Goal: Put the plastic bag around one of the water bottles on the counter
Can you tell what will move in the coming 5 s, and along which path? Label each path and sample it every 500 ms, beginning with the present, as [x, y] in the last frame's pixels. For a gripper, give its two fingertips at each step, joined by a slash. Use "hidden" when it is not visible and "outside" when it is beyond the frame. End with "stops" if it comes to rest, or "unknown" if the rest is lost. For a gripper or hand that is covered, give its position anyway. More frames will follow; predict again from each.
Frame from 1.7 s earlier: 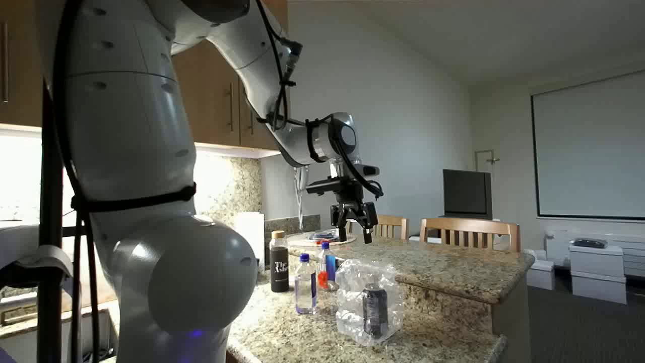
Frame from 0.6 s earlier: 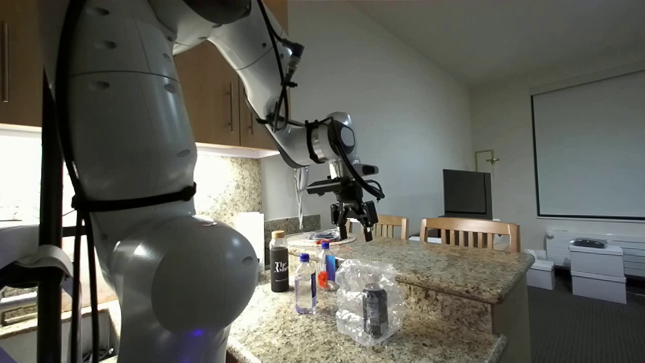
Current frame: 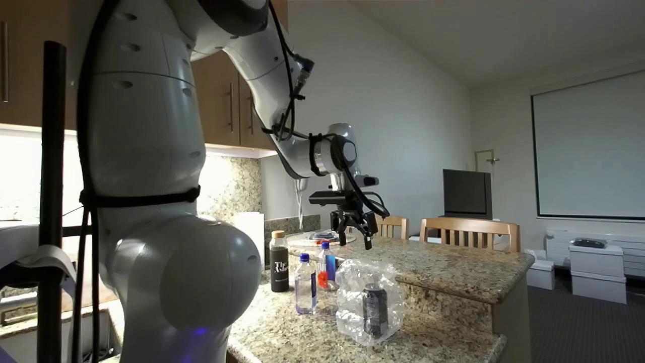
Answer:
clear plastic bag: [369, 302] [368, 302] [368, 302] [368, 302] [369, 302] [372, 299] [376, 285] [378, 263] [377, 244] [372, 229] [357, 220]
gripper: [368, 249]/[345, 246] [359, 268]/[335, 260] [349, 284]/[327, 274] [347, 289]/[335, 284] [343, 287]/[340, 286] [344, 283]/[341, 281] [350, 268]/[347, 266] [355, 248]/[352, 246] [355, 228]/[352, 227] [348, 218]/[345, 218] [332, 212]/[329, 211]

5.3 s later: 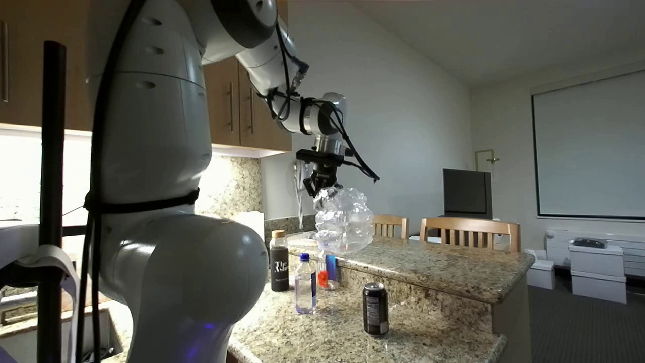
clear plastic bag: [344, 221] [340, 223] [327, 226] [318, 223] [306, 226] [302, 227] [300, 227] [300, 230] [297, 242] [299, 257] [303, 268]
gripper: [321, 212]/[318, 211] [320, 213]/[317, 212] [304, 217]/[301, 217] [297, 212]/[294, 211] [283, 217]/[280, 216] [280, 223]/[277, 222] [278, 217]/[276, 216] [277, 219]/[274, 218] [272, 235]/[269, 234] [272, 254]/[269, 253] [276, 271]/[273, 270]

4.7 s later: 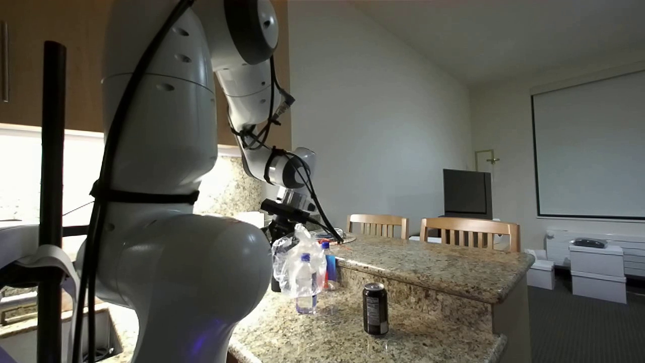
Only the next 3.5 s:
clear plastic bag: [300, 262] [305, 274] [305, 273] [304, 272] [303, 272] [303, 276] [303, 280] [303, 282]
gripper: [272, 263]/[269, 262] [284, 268]/[281, 267] [297, 257]/[295, 257] [291, 257]/[289, 257] [288, 248]/[275, 246] [296, 240]/[272, 235] [297, 232]/[271, 229] [300, 220]/[273, 216]

